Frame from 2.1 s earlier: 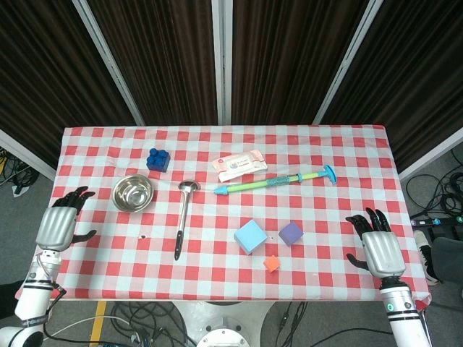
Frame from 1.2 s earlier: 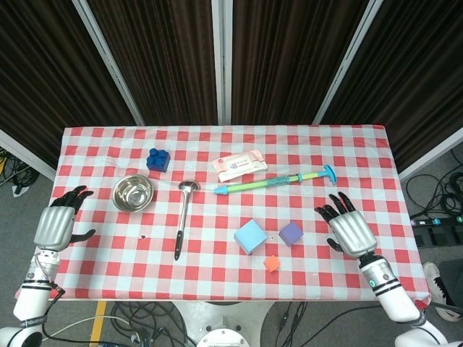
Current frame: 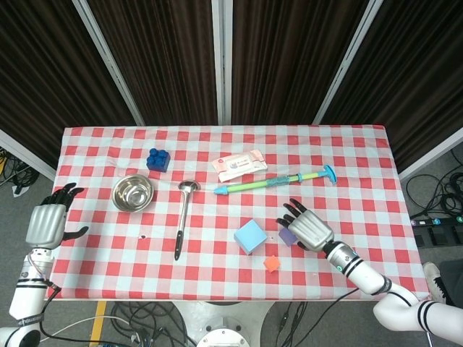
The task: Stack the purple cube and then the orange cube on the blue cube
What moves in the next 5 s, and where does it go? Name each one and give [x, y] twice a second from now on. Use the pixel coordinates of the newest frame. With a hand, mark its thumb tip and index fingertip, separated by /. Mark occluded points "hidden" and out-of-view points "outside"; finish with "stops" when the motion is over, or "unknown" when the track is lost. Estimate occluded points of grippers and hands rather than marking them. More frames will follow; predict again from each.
purple cube: [291, 233] [291, 233] [291, 232] [279, 222] [264, 225] [256, 229] [254, 232] stops
left robot hand: [88, 228]/[84, 189] [87, 227]/[82, 189] [86, 227]/[80, 189] [86, 228]/[81, 189] [84, 228]/[80, 190] [82, 228]/[78, 190] [81, 228]/[76, 189] stops
right robot hand: [298, 243]/[276, 220] [296, 242]/[275, 220] [296, 239]/[276, 217] [286, 230]/[264, 206] [270, 232]/[246, 207] [262, 236]/[238, 211] [260, 239]/[235, 214] stops

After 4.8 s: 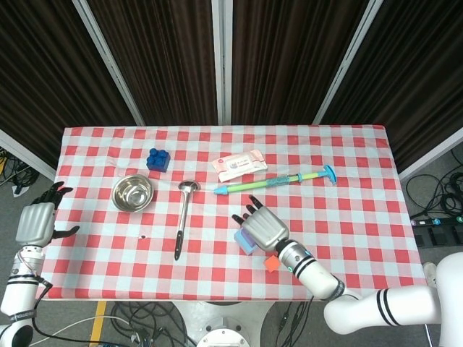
right robot hand: [258, 241]/[232, 216] [261, 241]/[231, 210] [289, 254]/[262, 216] [289, 269]/[273, 246] [281, 271]/[267, 253] [277, 270]/[263, 254] stops

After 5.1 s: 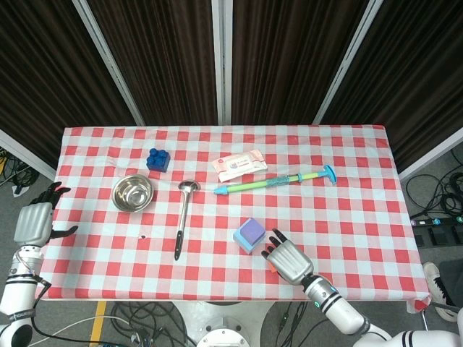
orange cube: [275, 264] [282, 260] [267, 240] [256, 230] [258, 229] [255, 230] stops
right robot hand: [278, 271]/[262, 253] [286, 269]/[270, 249] [271, 248]/[254, 228] [260, 237]/[241, 218] [263, 235]/[242, 216] [259, 236]/[238, 218] [258, 234]/[237, 218] [257, 233]/[236, 216] [257, 233]/[236, 216] [259, 235]/[237, 218] [273, 232]/[232, 200]

